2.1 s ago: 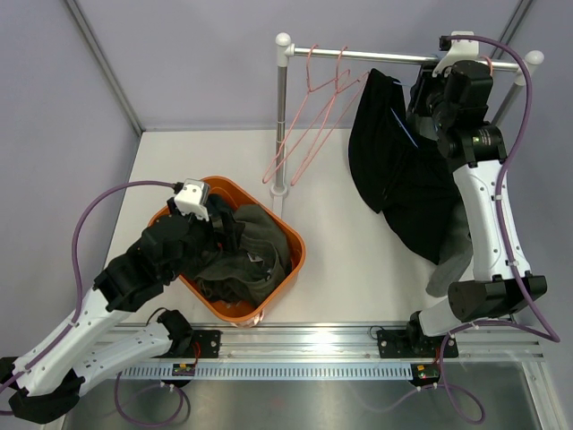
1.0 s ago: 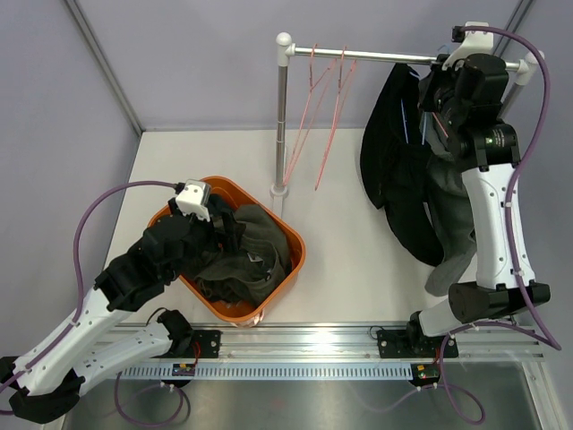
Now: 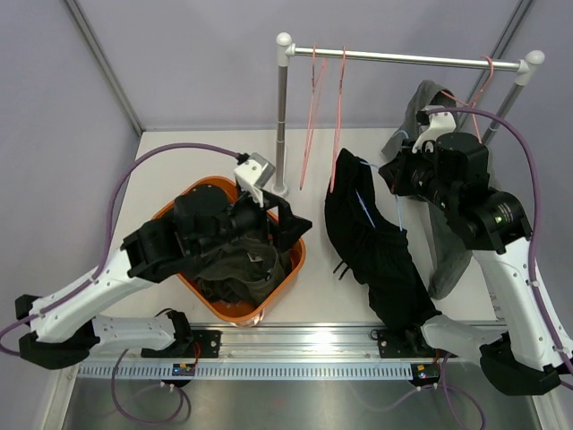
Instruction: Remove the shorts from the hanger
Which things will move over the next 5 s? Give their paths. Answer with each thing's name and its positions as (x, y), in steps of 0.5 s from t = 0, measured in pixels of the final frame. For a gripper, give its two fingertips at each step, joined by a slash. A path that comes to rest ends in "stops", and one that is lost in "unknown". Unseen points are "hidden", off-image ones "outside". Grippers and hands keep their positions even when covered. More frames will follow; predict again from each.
black shorts: (379, 246) (374, 251) (380, 253) (379, 253) (378, 252) (375, 248) (373, 244) (374, 255) (376, 276) (344, 250) (307, 216)
blue wire hanger: (381, 195) (381, 206) (386, 210) (388, 212) (387, 211) (386, 207) (385, 204) (387, 206) (378, 203) (378, 193) (378, 177)
robot's left gripper: (282, 200)/(310, 221) (337, 202)/(367, 227) (361, 196)/(390, 221) (343, 178)/(371, 195) (350, 190)/(360, 196) (347, 165)/(347, 165) (338, 166)/(338, 166) (343, 180)/(343, 180) (353, 224)/(353, 224) (311, 173)/(311, 173) (256, 107)/(256, 107)
robot's right gripper: (383, 169)/(383, 169) (384, 184)/(384, 184) (387, 188)/(387, 188) (389, 191)/(389, 191) (389, 190)/(389, 190) (388, 187)/(388, 187) (390, 187)/(390, 187) (394, 186)/(394, 186) (383, 178)/(383, 178) (387, 162)/(387, 162) (393, 147)/(393, 147)

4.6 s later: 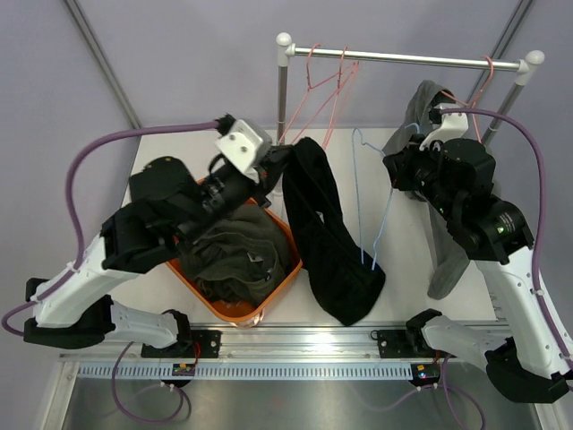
black shorts: (331, 237) (298, 208) (300, 234) (301, 248) (268, 204) (160, 164) (217, 209) (230, 221) (234, 236) (241, 253) (237, 254)
blue wire hanger: (380, 190) (378, 172) (396, 169) (411, 166) (408, 166) (402, 171) (399, 177) (397, 180) (393, 181) (389, 179) (396, 155)
robot's left gripper: (294, 148)/(294, 148) (244, 97)/(244, 97) (266, 156)/(266, 156) (282, 186)/(282, 186) (213, 79)/(213, 79) (52, 42)/(52, 42) (227, 110)/(227, 110) (196, 114)/(196, 114) (226, 224)/(226, 224) (226, 255)/(255, 255) (214, 217)/(248, 224)
robot's right gripper: (388, 159)/(388, 159) (394, 146)/(394, 146) (405, 142)/(406, 142) (423, 133)/(423, 133) (417, 135)/(417, 135) (412, 138)/(412, 138) (407, 145)/(407, 145) (405, 147)/(405, 147) (398, 151)/(398, 151) (390, 146)/(391, 146) (402, 124)/(402, 124)

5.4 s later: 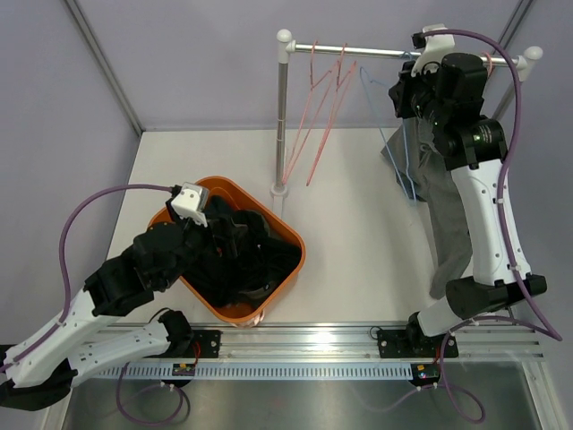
blue wire hanger: (394, 124) (381, 114) (372, 113) (369, 114) (374, 114) (373, 115) (371, 116) (367, 117) stops
robot's left gripper: (212, 216)/(246, 226) (215, 218)/(248, 230) (217, 218)/(250, 230) (217, 219)/(250, 230) (217, 218)/(250, 230) (217, 218)/(250, 230) (221, 220)/(254, 232) stops
robot's right gripper: (393, 91)/(393, 91) (383, 80)/(383, 80) (365, 84)/(365, 84) (364, 83)/(365, 83) (376, 101)/(389, 100) (433, 99)/(461, 101) (467, 99)/(496, 106) (457, 96)/(479, 102) (460, 94)/(471, 97) (457, 99)/(464, 101) (460, 98)/(460, 98)

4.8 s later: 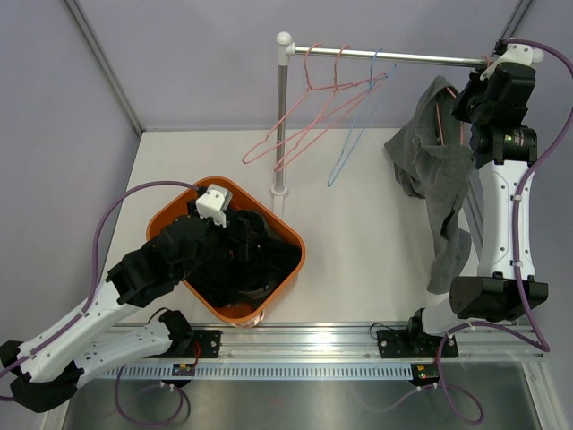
grey shorts: (434, 179) (432, 176) (432, 177) (387, 236) (364, 257) (359, 260) (352, 254) (347, 251) (349, 266) (316, 245) (278, 210)
pink wire hanger: (458, 122) (457, 118) (459, 121) (383, 194) (345, 221) (337, 225) (334, 218) (332, 211) (335, 210) (357, 183) (381, 161)
robot's left gripper: (224, 222)/(256, 235) (225, 223)/(257, 235) (225, 222)/(257, 235) (243, 213)/(274, 226) (272, 209)/(299, 218) (291, 214)/(312, 220) (290, 195)/(290, 195) (279, 180)/(279, 180) (305, 207)/(305, 207) (298, 222)/(298, 222) (246, 128)/(246, 128)
robot's right gripper: (459, 98)/(462, 99) (463, 95)/(463, 95) (466, 96)/(466, 96) (377, 173)/(377, 173) (338, 200)/(338, 200) (328, 205)/(328, 205) (334, 199)/(334, 199) (344, 198)/(344, 198) (336, 194)/(336, 194) (331, 159)/(331, 159) (381, 135)/(381, 135)

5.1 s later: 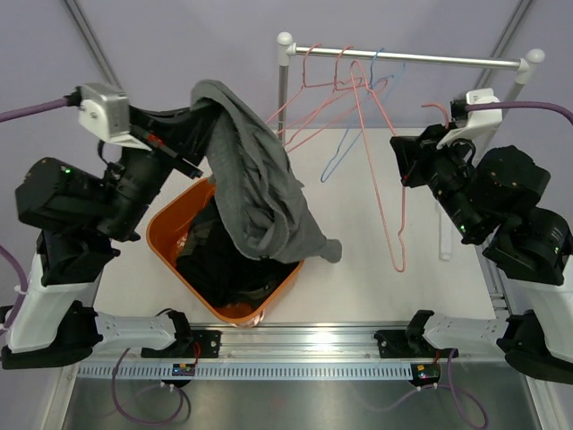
grey shorts: (261, 181) (187, 160) (216, 205) (240, 236) (250, 242) stops
pink wire hanger: (392, 159) (408, 163) (418, 168) (424, 178) (414, 187) (410, 179) (420, 150) (420, 130) (411, 120) (405, 118) (406, 122)
robot's left gripper: (216, 103)/(216, 103) (153, 79)/(153, 79) (198, 131)/(198, 131) (230, 231)/(230, 231) (239, 250)/(253, 240) (207, 211)/(235, 206) (209, 202)/(243, 208) (209, 210)/(243, 220) (210, 212)/(244, 222) stops
robot's right gripper: (394, 137)/(394, 137) (410, 142)/(411, 142) (421, 145)/(421, 145) (425, 158)/(425, 158) (411, 162)/(411, 162) (422, 156)/(422, 156) (427, 118)/(427, 118) (426, 96)/(426, 96) (413, 86)/(413, 86) (402, 91)/(402, 91) (396, 95)/(401, 94)

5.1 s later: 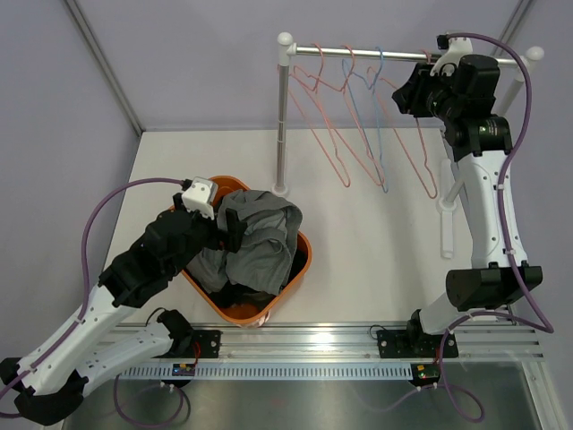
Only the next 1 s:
robot's right gripper: (394, 95)/(406, 95) (403, 108)/(438, 110) (406, 157)/(439, 162)

